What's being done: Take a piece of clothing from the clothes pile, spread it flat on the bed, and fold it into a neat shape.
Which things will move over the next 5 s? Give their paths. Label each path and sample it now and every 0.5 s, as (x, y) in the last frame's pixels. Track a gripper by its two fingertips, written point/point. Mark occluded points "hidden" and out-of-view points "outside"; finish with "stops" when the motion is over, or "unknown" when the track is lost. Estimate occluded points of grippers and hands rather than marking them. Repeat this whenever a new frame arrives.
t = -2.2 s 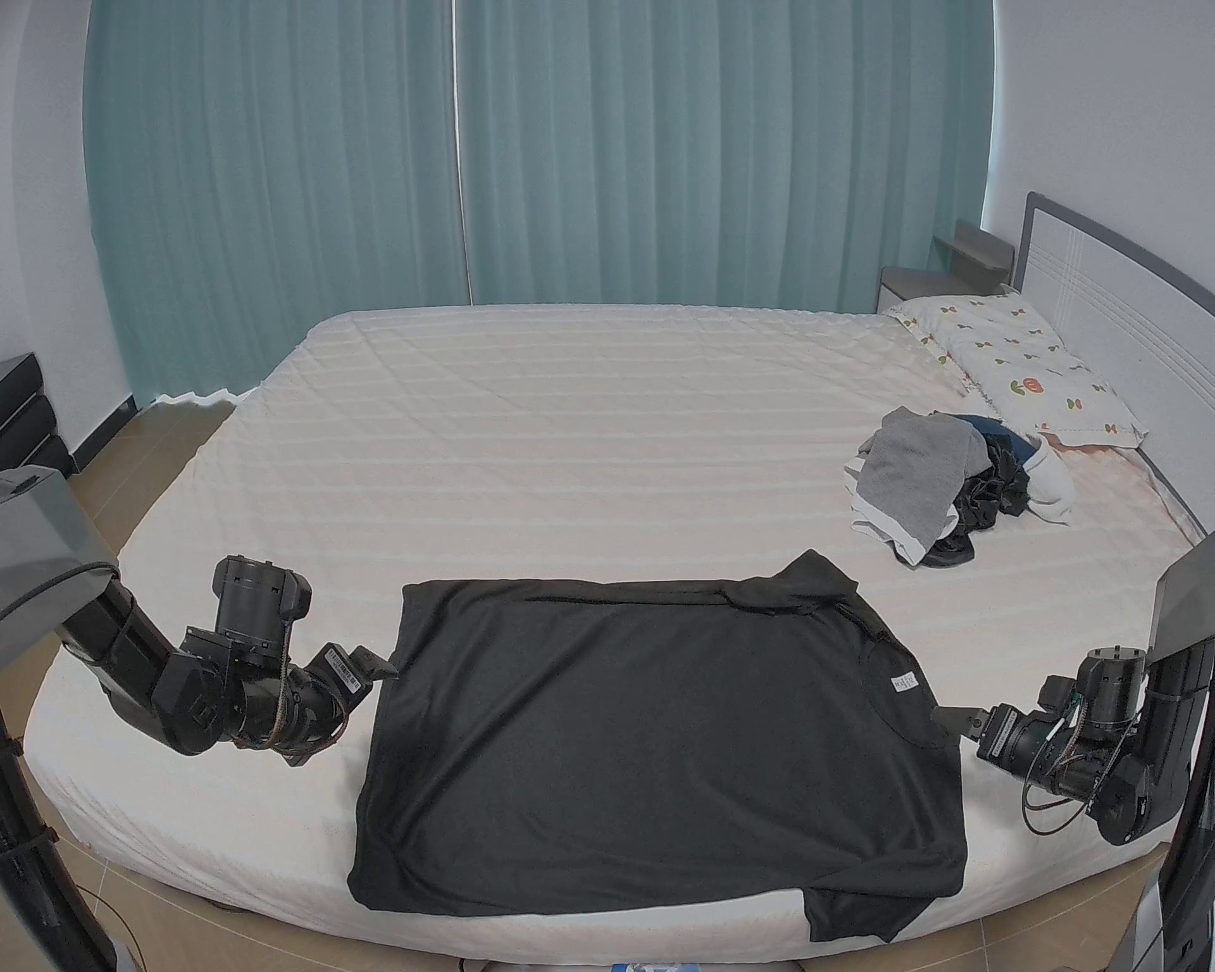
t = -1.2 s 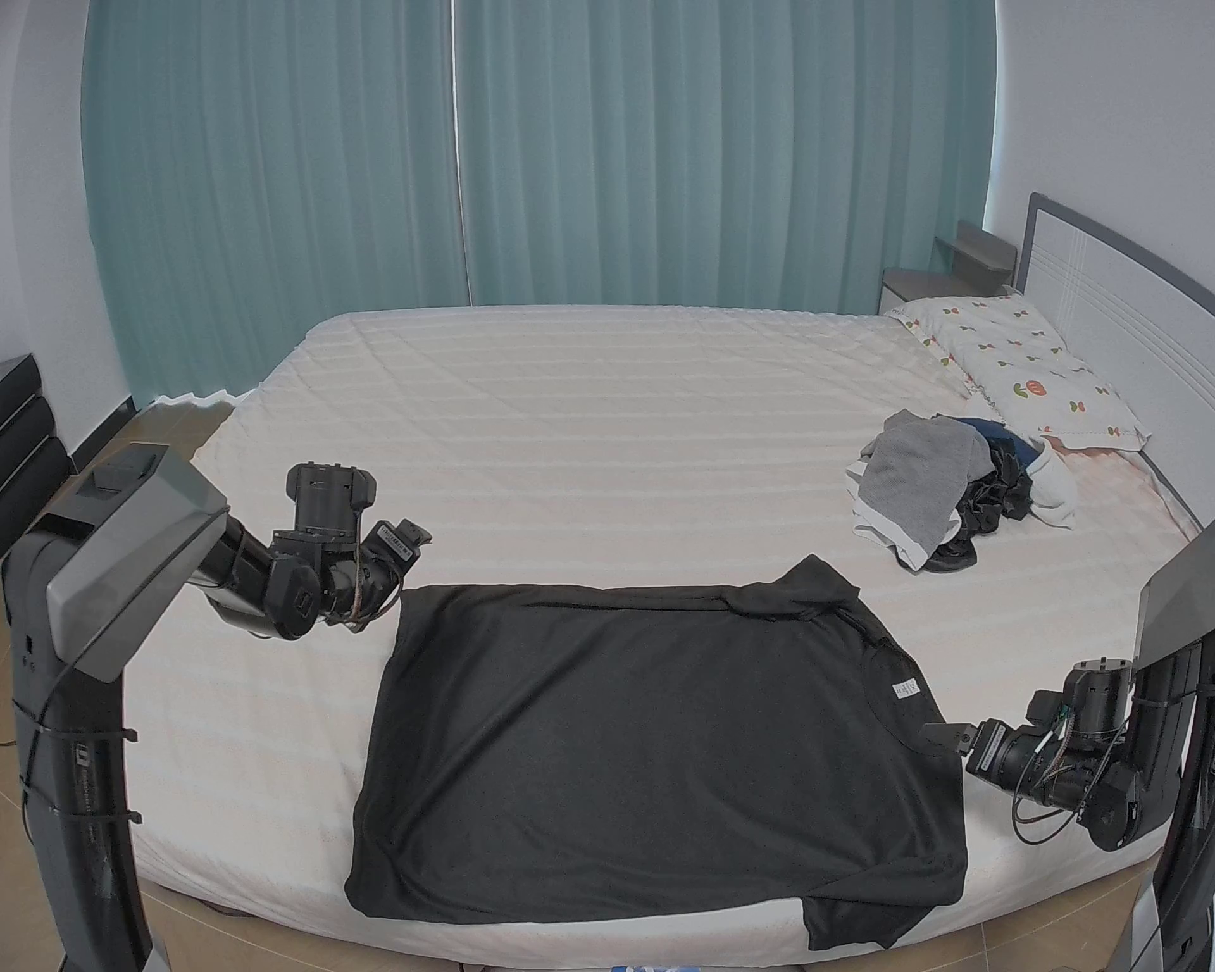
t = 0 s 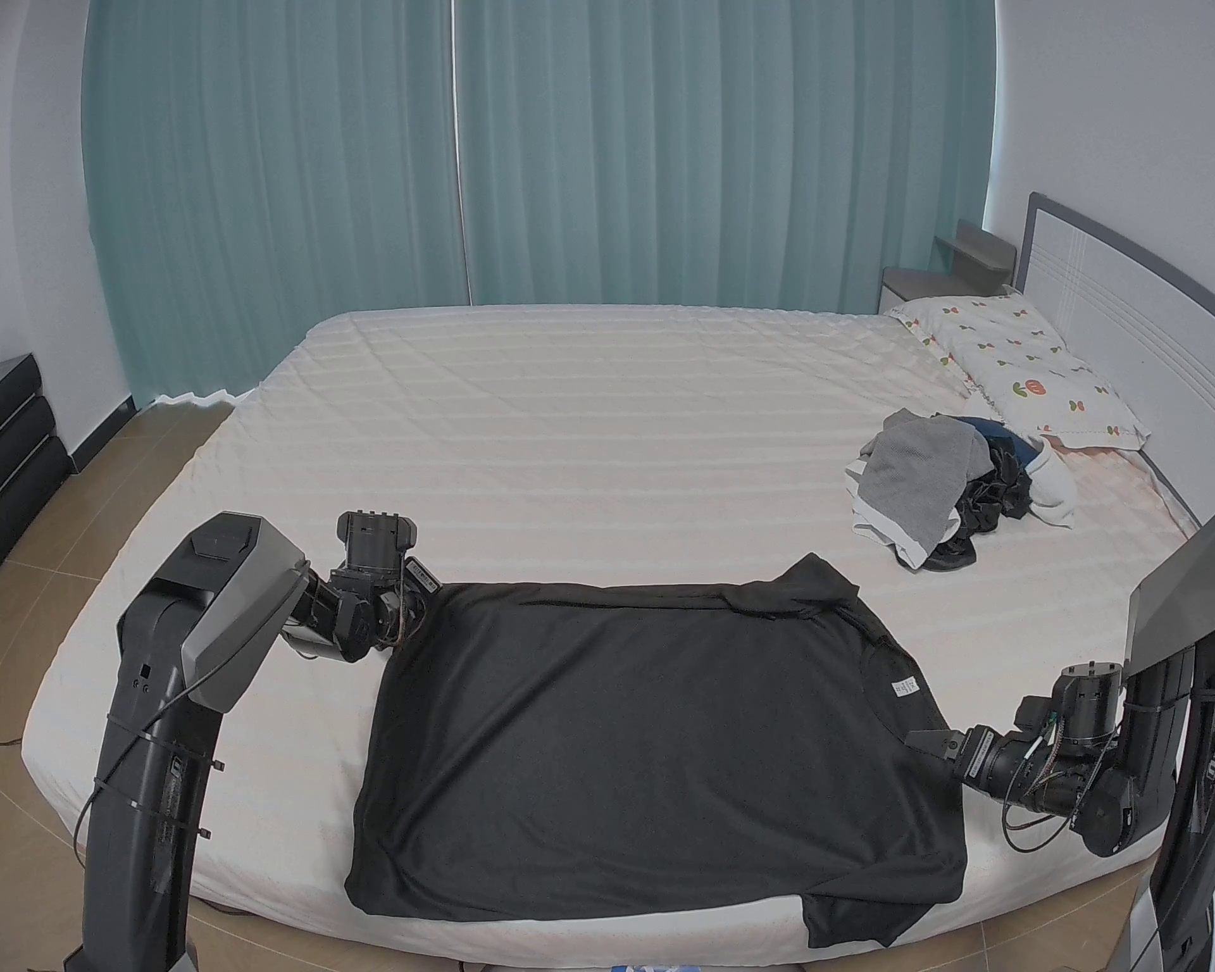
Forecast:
robot's left gripper: (407, 601)/(419, 588) (394, 579)/(397, 576) (371, 601)/(405, 559) (349, 617)/(391, 553) (361, 707)/(404, 634) (376, 743)/(411, 667) (375, 756)/(410, 681) stops
robot's right gripper: (913, 732)/(960, 760) (913, 730)/(960, 759) (916, 716)/(962, 748) (904, 671)/(949, 705) (831, 572)/(881, 613) (768, 564)/(818, 608) (752, 556)/(803, 600) (746, 489)/(792, 534) (780, 461)/(825, 504) (798, 525)/(852, 551) (793, 564)/(851, 582)

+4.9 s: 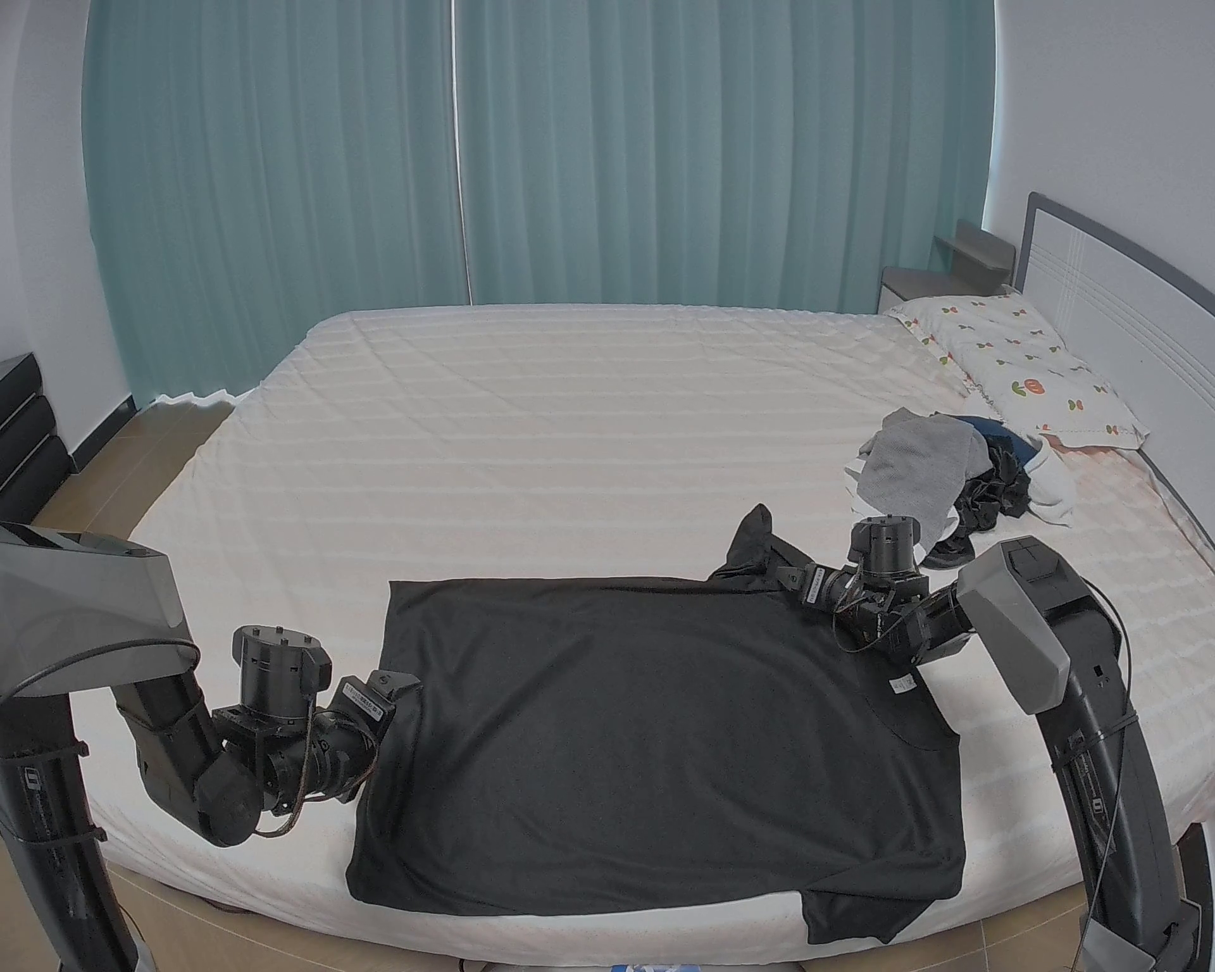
robot's right gripper: (789, 565)/(847, 583) (834, 557)/(890, 578) (866, 539)/(919, 566) (834, 524)/(886, 555) (825, 547)/(866, 570) (871, 545)/(874, 547) (866, 536)/(878, 545) (822, 539)/(872, 572) (847, 562)/(850, 564) (861, 556)/(865, 559) (854, 545)/(903, 582)

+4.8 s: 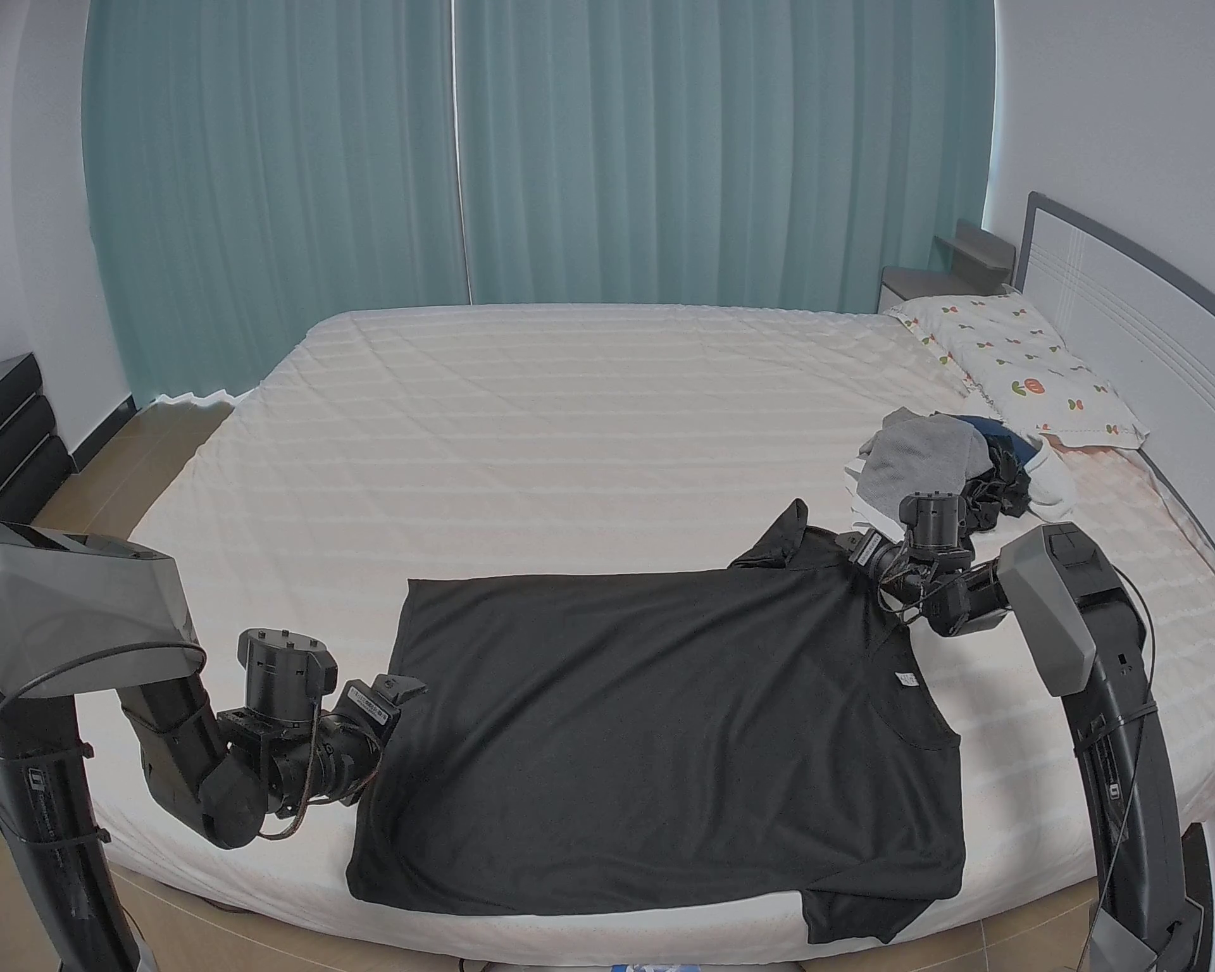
black T-shirt: (666, 735) (666, 735) (668, 705) (670, 676) (670, 670) (664, 669) stops
robot's left gripper: (382, 760)/(421, 687) (382, 766)/(423, 695) (380, 782)/(426, 714) (359, 823)/(421, 773) (360, 819)/(423, 779) (363, 796)/(367, 793) (388, 807)/(394, 804) (383, 802)/(388, 799) (377, 802)/(382, 799) (384, 809)/(389, 806) (384, 809)/(389, 807)
robot's right gripper: (847, 533)/(890, 568) (868, 572)/(918, 608) (906, 642)/(958, 680) (935, 705)/(973, 747) (933, 716)/(968, 761) (932, 719)/(968, 764) (921, 742)/(960, 782) (895, 715)/(935, 752) (913, 705)/(915, 707) (930, 675)/(932, 678) (908, 696)/(944, 730)

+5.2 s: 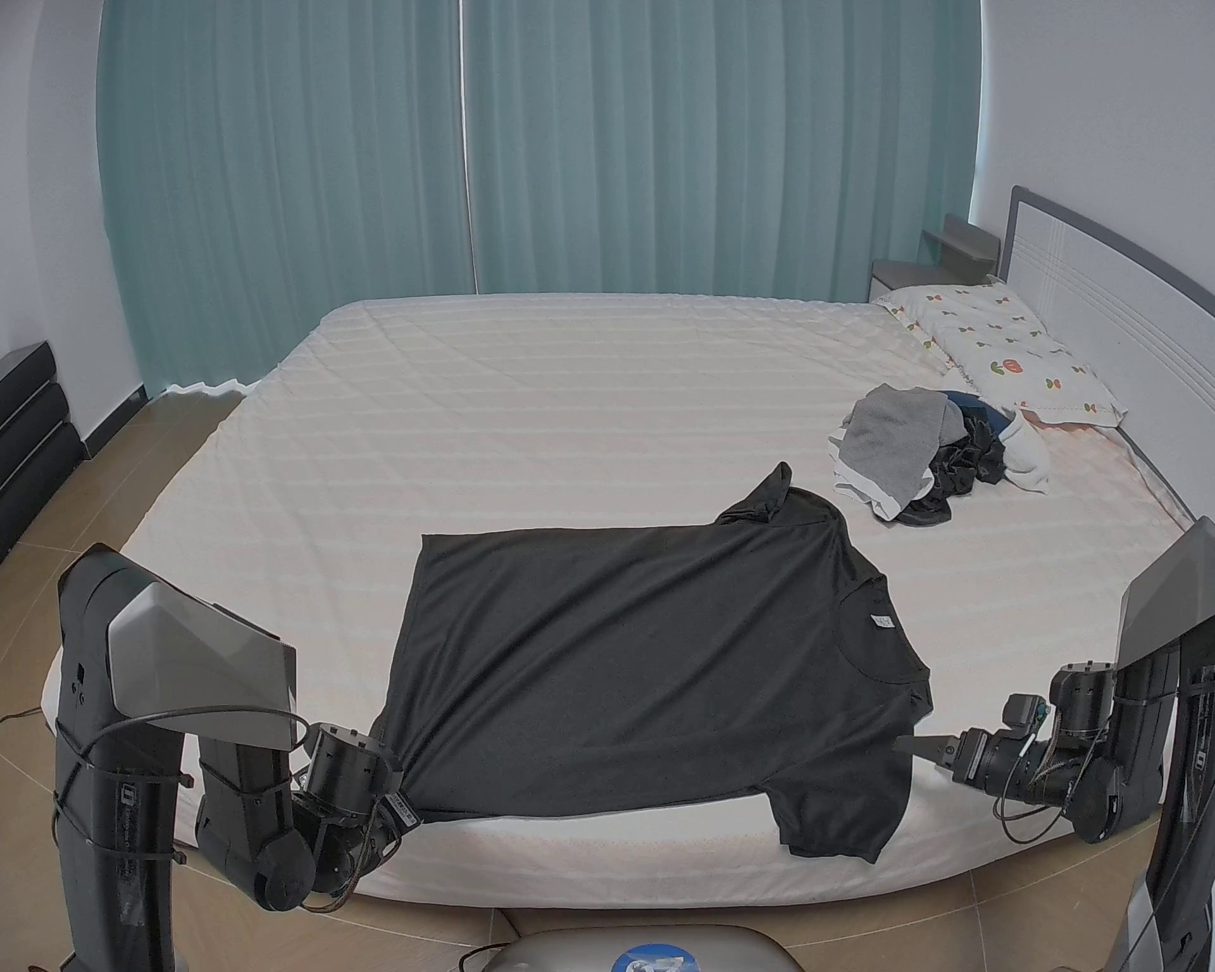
robot's left gripper: (384, 809)/(388, 807) (384, 809)/(388, 806) (384, 808)/(389, 805) (385, 808)/(389, 805) (383, 809)/(388, 807) (351, 820)/(406, 791) (342, 787)/(406, 746) (349, 778)/(410, 736) (382, 815)/(448, 774) (398, 819)/(470, 786) (412, 834)/(479, 791)
robot's right gripper: (901, 738)/(942, 756) (862, 787)/(908, 794) (864, 773)/(912, 782) (854, 775)/(903, 783) (881, 780)/(884, 781) (895, 783)/(897, 783) (914, 774)/(916, 775) (946, 745)/(949, 746) stops

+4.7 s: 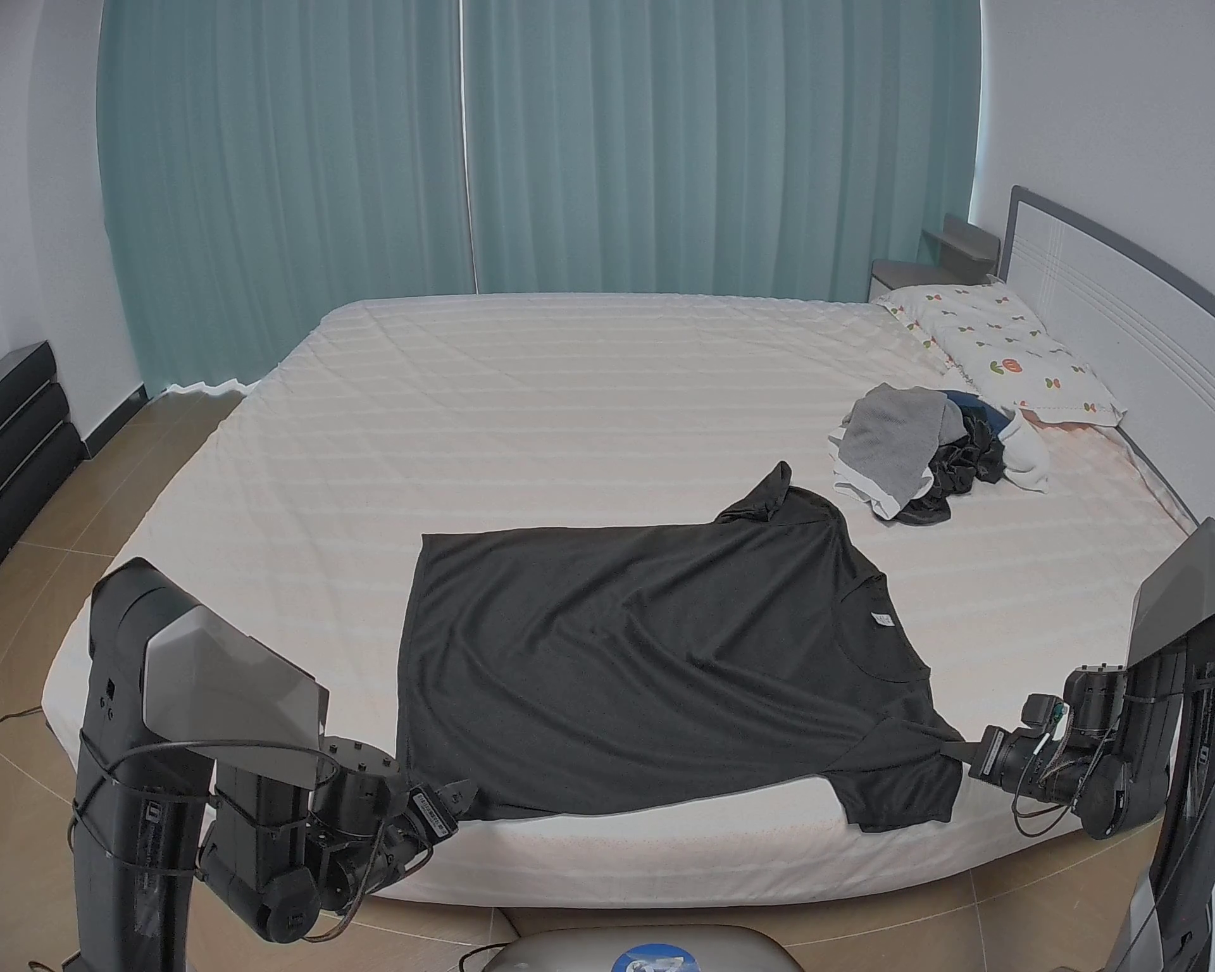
black T-shirt: (674, 663) (674, 663) (674, 663) (674, 663) (674, 663) (674, 663) (672, 658) (669, 665) (666, 676) (664, 701) (666, 688)
robot's left gripper: (402, 822)/(471, 785) (422, 829)/(490, 786) (422, 817)/(488, 772) (388, 807)/(450, 758) (415, 834)/(485, 792) (424, 807)/(470, 775) (404, 784)/(408, 782) (379, 782)/(383, 780) (351, 799)/(355, 798) (341, 835)/(346, 834) (342, 818)/(346, 817)
robot's right gripper: (948, 742)/(950, 743) (947, 741)/(950, 742) (945, 739)/(948, 741) (947, 736)/(950, 738) (947, 736)/(950, 737) (946, 736)/(948, 737) (947, 736)/(950, 737) (951, 750)/(954, 751) (951, 799)/(954, 799) (959, 825)/(962, 824) (966, 799)/(969, 798)

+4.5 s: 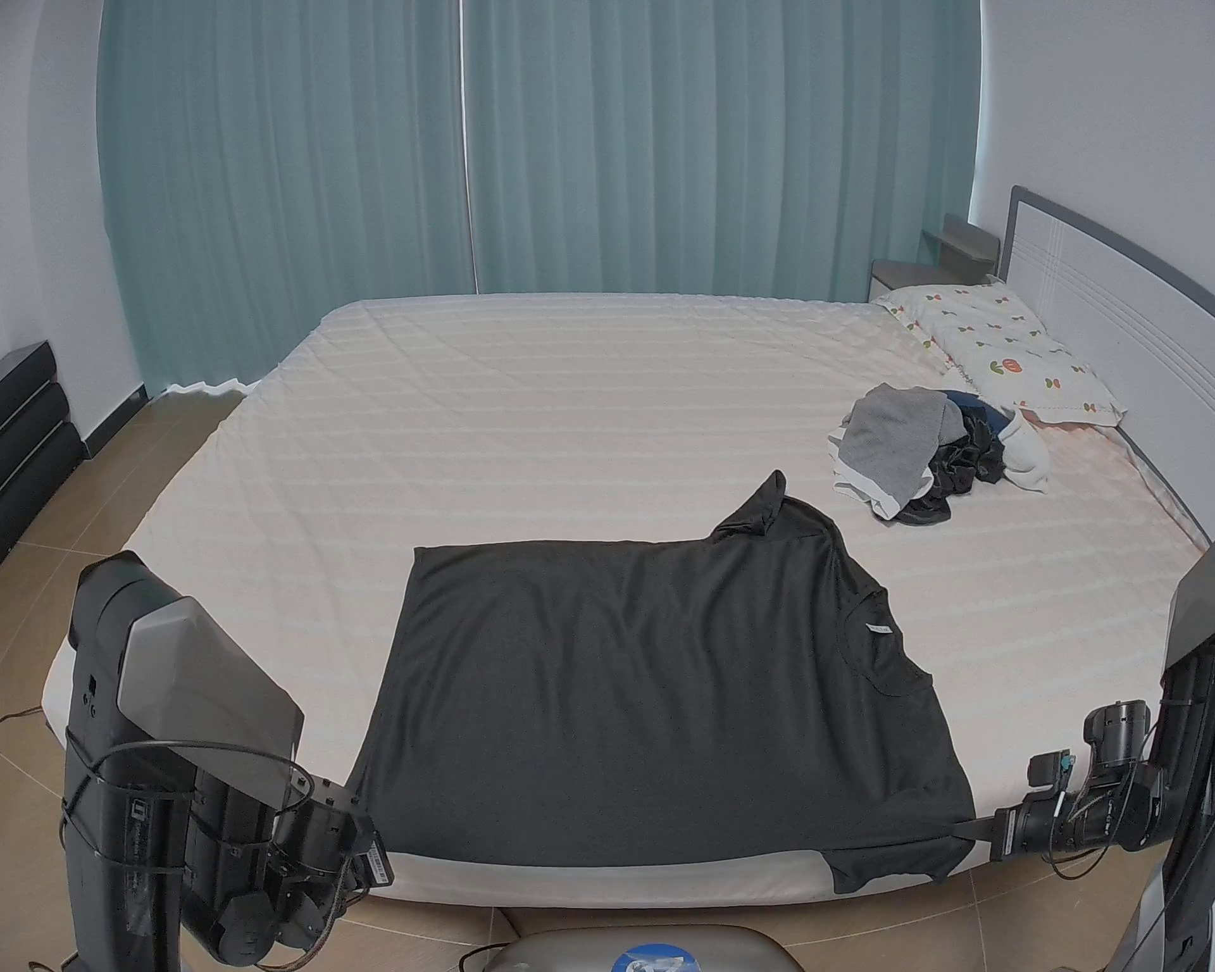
black T-shirt: (664, 701) (666, 688) (668, 675) (670, 663) (672, 683) (666, 710) (666, 719) (668, 680) stops
robot's left gripper: (341, 835)/(346, 834) (342, 818)/(346, 817) (332, 735)/(337, 733) (335, 757)/(340, 755) (322, 779)/(327, 778) (301, 836)/(306, 835) (304, 818)/(309, 817) (317, 714)/(322, 712) (346, 704)/(350, 702) (370, 702)/(374, 700) (383, 700)/(387, 698)
robot's right gripper: (959, 825)/(962, 824) (966, 799)/(969, 798) (970, 727)/(972, 727) (978, 723)/(980, 723) (991, 774)/(994, 773) (999, 805)/(1002, 804) (1008, 791)/(1010, 791) (984, 706)/(986, 706) (950, 673)/(953, 673) (919, 668)/(922, 669) (903, 669)/(906, 670)

